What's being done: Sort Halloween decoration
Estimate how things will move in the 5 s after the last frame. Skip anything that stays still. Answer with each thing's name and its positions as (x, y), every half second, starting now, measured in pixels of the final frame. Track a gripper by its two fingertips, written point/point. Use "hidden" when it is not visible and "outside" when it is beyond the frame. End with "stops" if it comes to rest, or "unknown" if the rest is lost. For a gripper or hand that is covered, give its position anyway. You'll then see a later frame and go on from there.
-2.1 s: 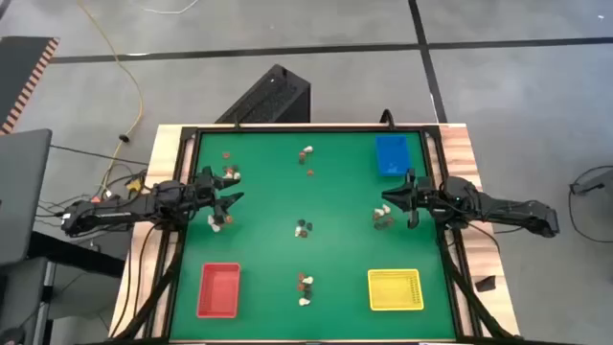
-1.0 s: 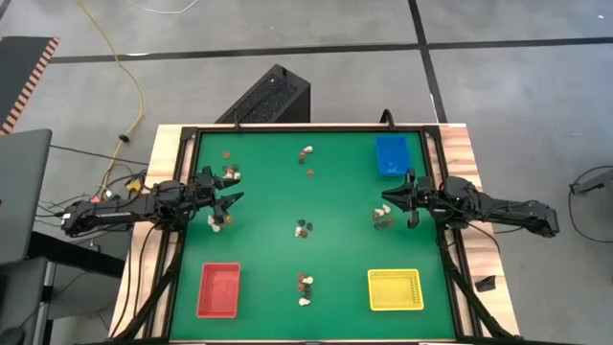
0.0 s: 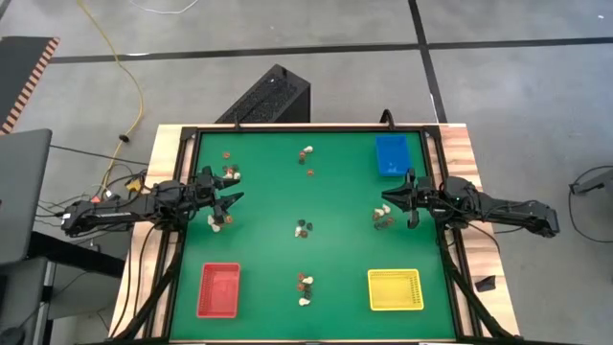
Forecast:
robot's left gripper: (240, 182)/(244, 194) (241, 183)/(244, 194) (241, 180)/(241, 191) (266, 185)/(266, 198) stops
robot's right gripper: (380, 198)/(380, 194) (380, 197)/(380, 193) (381, 192)/(381, 189) (382, 197)/(384, 195) (386, 210)/(391, 203) (387, 211)/(393, 200) (385, 213)/(391, 202) (384, 214)/(389, 203) (386, 211)/(388, 206) (382, 190)/(385, 185) (392, 157)/(396, 152)

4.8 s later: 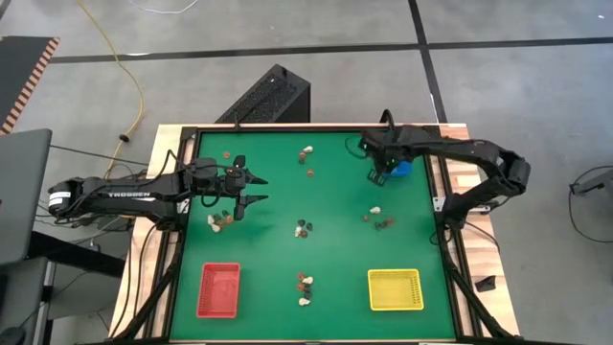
black decoration: (309, 226) (309, 226) (309, 226) (309, 226) (309, 226) (309, 226) (315, 224) (339, 237) (374, 270) hidden hidden
robot's left gripper: (268, 183)/(268, 195) (268, 183)/(268, 195) (268, 183)/(268, 195) (267, 184)/(268, 196) (267, 184)/(267, 196) (267, 184)/(267, 197) (267, 184)/(267, 197) (267, 184)/(267, 196) (267, 196)/(266, 208) (268, 210)/(267, 222) (268, 214)/(267, 226)
robot's right gripper: (385, 163)/(388, 159) (393, 154)/(401, 146) (362, 171)/(369, 161) (313, 213)/(315, 200) (306, 230)/(306, 218) (306, 230)/(307, 220) (308, 226)/(308, 219) (339, 243)/(339, 237) (378, 278)/(381, 272) (388, 293)/(392, 286) (380, 288)/(386, 276)

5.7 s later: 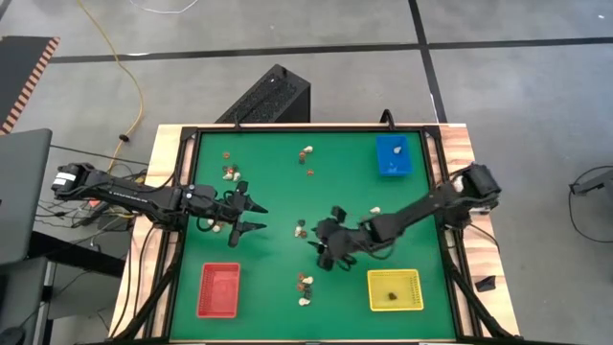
orange pumpkin decoration: (304, 234) (304, 234) (304, 234) (301, 237) (282, 254) (238, 276) (217, 281) stops
robot's left gripper: (268, 213)/(267, 225) (267, 214)/(266, 226) (267, 214)/(266, 226) (267, 214)/(265, 226) (266, 213)/(265, 226) (261, 199)/(262, 212) (261, 203)/(261, 216) (261, 203)/(262, 215) (262, 206)/(264, 217) (255, 204)/(259, 214) (225, 205)/(230, 216)
robot's right gripper: (307, 243)/(311, 231) (300, 239)/(305, 228) (299, 239)/(305, 228) (301, 240)/(305, 232) (277, 257)/(279, 248) (233, 287)/(231, 278) (221, 288)/(219, 274) (275, 276)/(269, 261) (334, 234)/(330, 221) (342, 223)/(342, 212) (341, 210)/(341, 198)

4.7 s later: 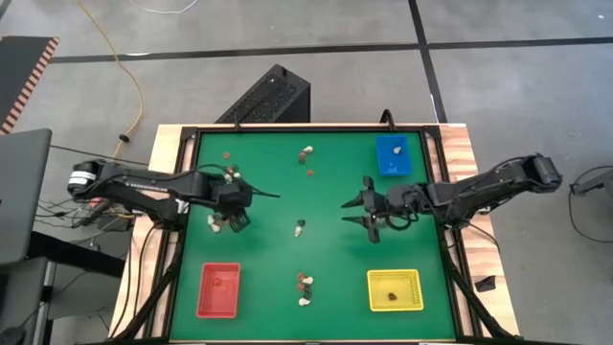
robot's left gripper: (236, 201)/(242, 211) (226, 206)/(230, 216) (234, 219)/(236, 228) (233, 218)/(232, 231) (235, 214)/(233, 227) (230, 218)/(229, 230) (228, 220)/(228, 231) (228, 222)/(228, 227) (238, 250)/(238, 255) (224, 271)/(227, 279) (227, 237)/(232, 245)

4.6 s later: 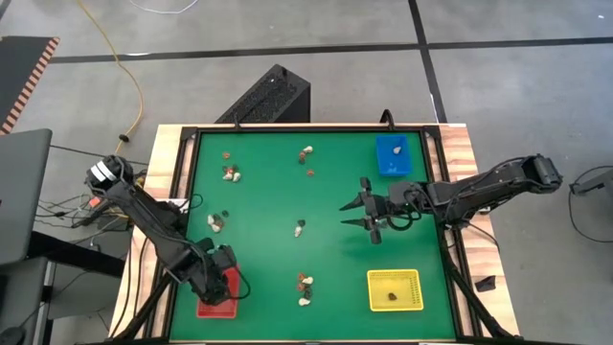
black decoration: (225, 214) hidden hidden hidden hidden hidden hidden (320, 231) (363, 269) (385, 289) (380, 285)
robot's left gripper: (224, 271)/(227, 280) (222, 226)/(228, 234) (222, 210)/(229, 215) (222, 212)/(229, 217) (225, 210)/(232, 215) (229, 212)/(231, 214) (253, 208)/(255, 211) (325, 231)/(325, 235) (380, 282)/(378, 286) (392, 286)/(390, 290) (392, 279)/(389, 288)
robot's right gripper: (342, 222)/(340, 210) (342, 222)/(340, 210) (343, 225)/(341, 213) (345, 227)/(343, 215) (345, 227)/(343, 215) (345, 227)/(343, 216) (358, 227)/(357, 217) (366, 233)/(364, 221) stops

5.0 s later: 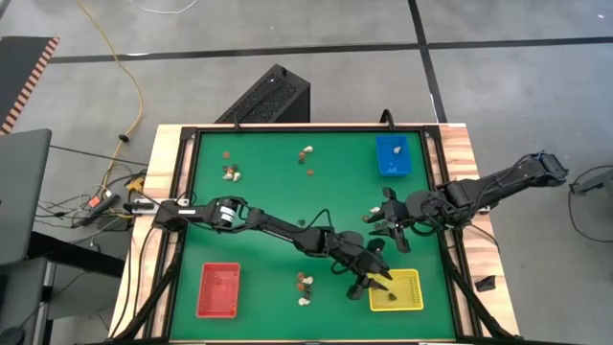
orange pumpkin decoration: (301, 276) (301, 276) hidden hidden hidden hidden hidden hidden hidden hidden (219, 274)
robot's left gripper: (392, 279)/(389, 288) (339, 260)/(336, 269) (306, 270)/(303, 279) (306, 273)/(302, 281) (304, 273)/(300, 282) (305, 273)/(302, 279) (291, 259)/(289, 265) (236, 268)/(238, 273) (220, 274)/(224, 279) (231, 269)/(235, 279) (272, 220)/(275, 228)
robot's right gripper: (370, 234)/(368, 223) (368, 232)/(366, 221) (365, 233)/(363, 222) (363, 233)/(361, 222) (363, 233)/(361, 222) (363, 233)/(361, 222) (363, 233)/(361, 222) (365, 237)/(362, 226) (364, 236)/(362, 224) (363, 235)/(360, 224) (359, 227)/(358, 216)

